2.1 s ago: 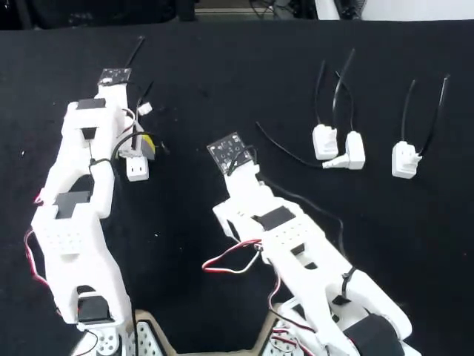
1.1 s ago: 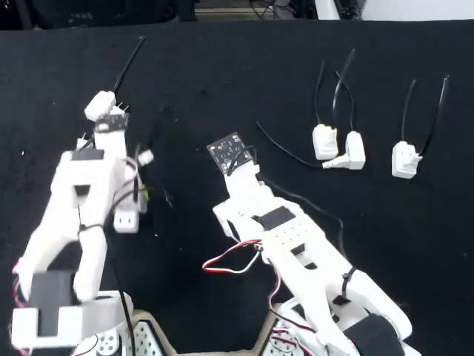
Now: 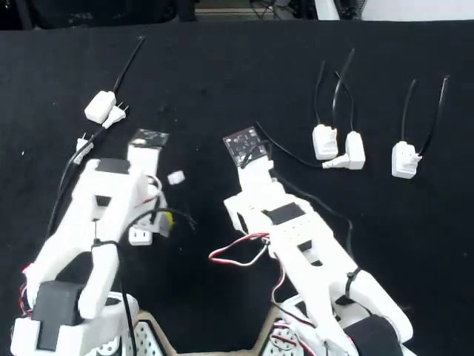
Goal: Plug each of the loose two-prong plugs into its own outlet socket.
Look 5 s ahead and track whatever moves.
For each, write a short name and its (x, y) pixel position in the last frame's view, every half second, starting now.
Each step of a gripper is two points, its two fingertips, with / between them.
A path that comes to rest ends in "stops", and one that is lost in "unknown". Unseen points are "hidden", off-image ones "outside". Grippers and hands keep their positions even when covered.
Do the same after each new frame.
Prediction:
white outlet socket with black cord: (140, 225) (140, 225) (174, 224) (184, 223) stops
left gripper: (132, 227)/(164, 234) (96, 215)/(127, 217) (130, 226)/(160, 228) (144, 200)/(174, 201) (141, 172)/(170, 172) (110, 184)/(139, 181) (80, 196)/(108, 190) (73, 167)/(99, 169) (74, 133)/(99, 145) (86, 124)/(111, 137) (96, 118)/(114, 129)

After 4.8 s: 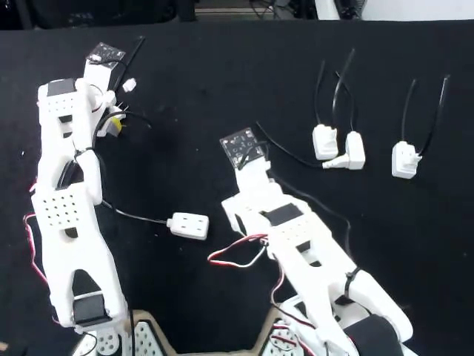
white two-prong plug with black cord: (112, 119) (108, 117) (98, 102) (125, 120) (196, 167) (245, 196) (251, 203) (251, 203) (255, 195) hidden hidden
left gripper: (94, 119)/(118, 133) (99, 116)/(110, 125) (90, 102)/(102, 112) (117, 121)/(130, 130) (186, 168)/(198, 178) (217, 196)/(234, 203) (181, 200)/(211, 203) (145, 210)/(173, 214) (144, 210)/(173, 214) (144, 210)/(173, 214) (132, 208)/(161, 208)
right gripper: (245, 205)/(256, 200) (245, 205)/(256, 200) (245, 205)/(256, 200) (269, 198)/(283, 195) (320, 197)/(341, 197) (339, 206)/(361, 210) (313, 202)/(336, 204) (257, 202)/(278, 202) (250, 192)/(263, 196) (263, 156)/(274, 150) (257, 218)/(261, 207)

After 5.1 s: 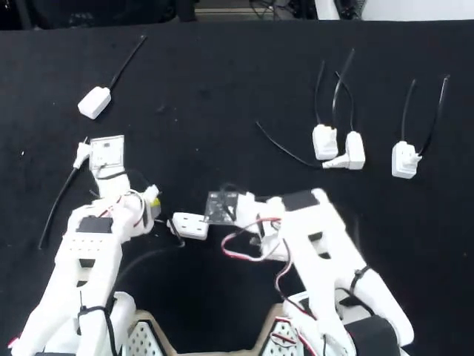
white two-prong plug with black cord: hidden hidden hidden hidden hidden hidden hidden (190, 207) (182, 218) stops
left gripper: (129, 208)/(159, 206) (127, 207)/(157, 205) (127, 207)/(156, 205) (127, 207)/(156, 205) (127, 207)/(156, 205) (124, 207)/(154, 204) (110, 206)/(140, 200) (108, 194)/(141, 183) (125, 191)/(160, 184) (131, 190)/(167, 186) (131, 190)/(167, 186)
right gripper: (256, 235)/(259, 223) (256, 236)/(260, 224) (259, 229)/(265, 219) (249, 229)/(257, 219) (249, 234)/(257, 224) (245, 236)/(253, 226) (212, 228)/(220, 218) (191, 216)/(199, 206) (178, 224)/(187, 213) (177, 227)/(186, 216) (177, 228)/(187, 217)

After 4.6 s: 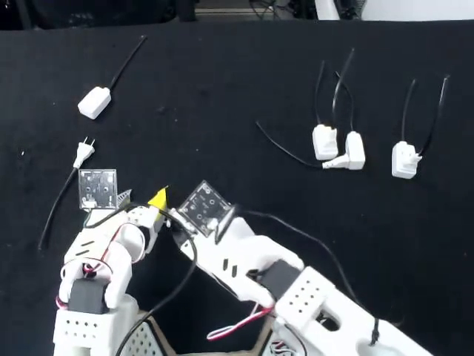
white two-prong plug with black cord: (182, 221) (182, 221) (182, 221) (182, 221) (187, 219) (191, 217) (196, 215) (201, 222) (206, 227) (207, 228) (210, 226)
left gripper: (131, 190)/(167, 186) (131, 190)/(167, 186) (131, 190)/(167, 186) (131, 190)/(167, 186) (126, 191)/(161, 185) (120, 192)/(155, 185) (115, 194)/(149, 184) (114, 200)/(146, 193) (113, 207)/(144, 202) (114, 217)/(145, 213) (115, 226)/(145, 224)
right gripper: (177, 228)/(187, 217) (177, 228)/(187, 217) (177, 228)/(187, 217) (177, 228)/(187, 217) (182, 226)/(191, 215) (186, 224)/(196, 214) (191, 222)/(201, 212) (197, 228)/(206, 218) (202, 233)/(211, 223) (204, 233)/(213, 223) (206, 231)/(215, 222)

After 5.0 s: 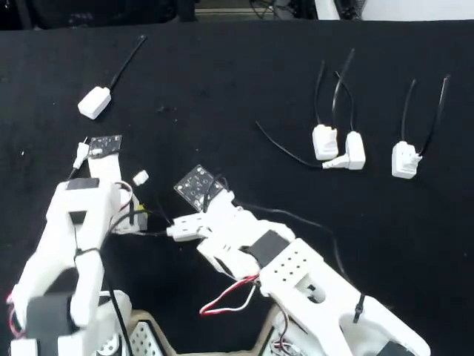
white two-prong plug with black cord: (210, 226) (209, 215) (206, 211) (203, 213) stops
left gripper: (115, 226)/(145, 224) (114, 235)/(145, 234) (114, 240)/(145, 238) stops
right gripper: (206, 231)/(215, 222) (204, 219)/(214, 210) (201, 214)/(211, 207) (197, 214)/(208, 208) stops

